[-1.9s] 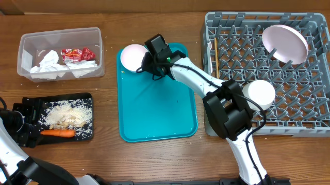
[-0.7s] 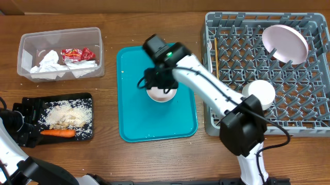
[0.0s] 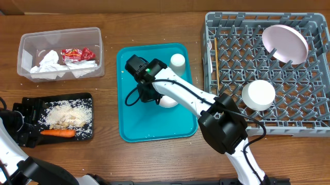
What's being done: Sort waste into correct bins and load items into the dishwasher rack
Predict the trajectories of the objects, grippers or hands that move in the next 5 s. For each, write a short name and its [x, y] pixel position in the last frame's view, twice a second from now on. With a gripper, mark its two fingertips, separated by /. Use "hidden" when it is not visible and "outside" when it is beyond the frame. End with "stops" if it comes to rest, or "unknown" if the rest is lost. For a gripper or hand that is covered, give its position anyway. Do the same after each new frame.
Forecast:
small pink bowl: [167, 94] [206, 64] [230, 48] [231, 52] [234, 54] [240, 63] [241, 70] stops
robot's right gripper: [153, 97]/[154, 97] [175, 72]/[175, 72] [238, 43]/[238, 43] [235, 51]/[235, 51] [235, 51]/[235, 51] [264, 49]/[264, 53] [273, 47]/[277, 54] [175, 51]/[200, 53] [168, 60]/[191, 62] [167, 63]/[189, 64] [170, 63]/[186, 63]

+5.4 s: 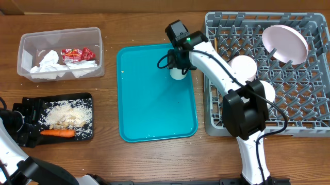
white cup: [178, 68] [212, 51] [245, 33] [252, 33] [246, 40] stops
robot's right gripper: [173, 64]/[187, 64] [217, 23]/[233, 28] [264, 14]/[278, 22] [254, 21]/[270, 30] [248, 27]/[269, 37] [264, 31]/[291, 45] [251, 106]/[281, 119] [250, 110]/[280, 122] [243, 90]/[270, 99] [228, 101]/[250, 100] [231, 106]/[254, 103]

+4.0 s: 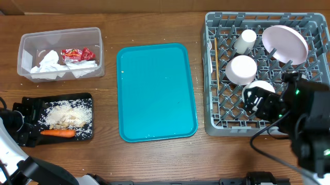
robot's left gripper: [42, 136]/[47, 108] [42, 136]/[47, 108] [42, 136]/[48, 108] [42, 136]/[48, 108] [42, 136]/[47, 108] [42, 137]/[48, 108] [51, 119]/[62, 94] [90, 97]/[114, 93] [88, 106]/[116, 107] [84, 110]/[112, 109] [84, 110]/[112, 109]
robot's right gripper: [243, 90]/[270, 99] [228, 101]/[250, 100] [231, 106]/[254, 103] stops

